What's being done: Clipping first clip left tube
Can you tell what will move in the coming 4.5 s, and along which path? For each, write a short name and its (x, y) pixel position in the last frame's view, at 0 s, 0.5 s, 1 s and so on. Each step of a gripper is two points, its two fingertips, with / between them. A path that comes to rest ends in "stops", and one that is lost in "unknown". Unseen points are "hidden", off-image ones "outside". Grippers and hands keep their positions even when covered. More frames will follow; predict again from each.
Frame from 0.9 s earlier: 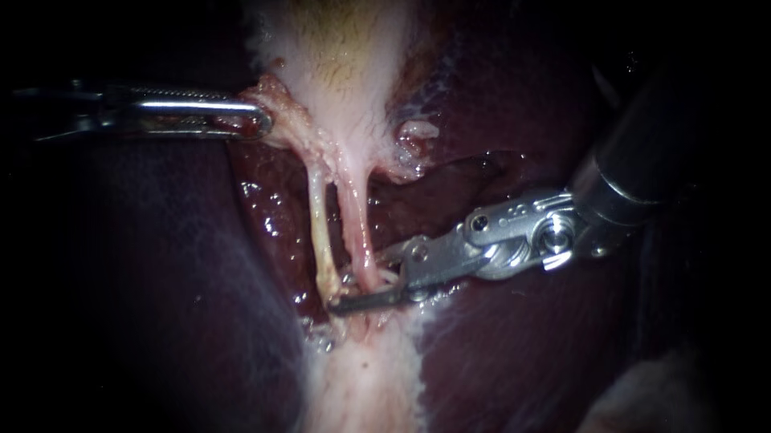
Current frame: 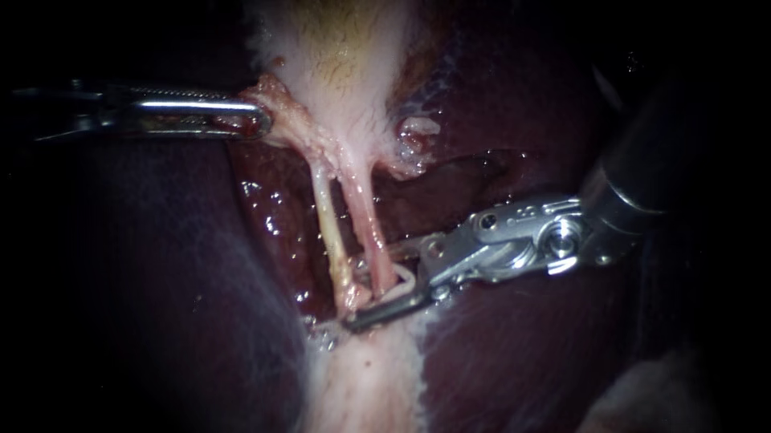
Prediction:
white surgical clip: (387, 284) (429, 266) (430, 261) (395, 260) (379, 258) (363, 257) (349, 279) (335, 306) (331, 315) (329, 317)
yellowish tube: (330, 236) (329, 233) (329, 233) (330, 233) (328, 231) (326, 229) (323, 236) (320, 244) stops
right gripper: (354, 262)/(346, 325) (394, 245)/(389, 307) (390, 239)/(388, 300) (354, 239)/(348, 298) (347, 238)/(337, 294) (340, 236)/(325, 291) (318, 257)/(309, 314) (292, 283)/(292, 344) (284, 293)/(288, 352) (283, 299)/(286, 350)

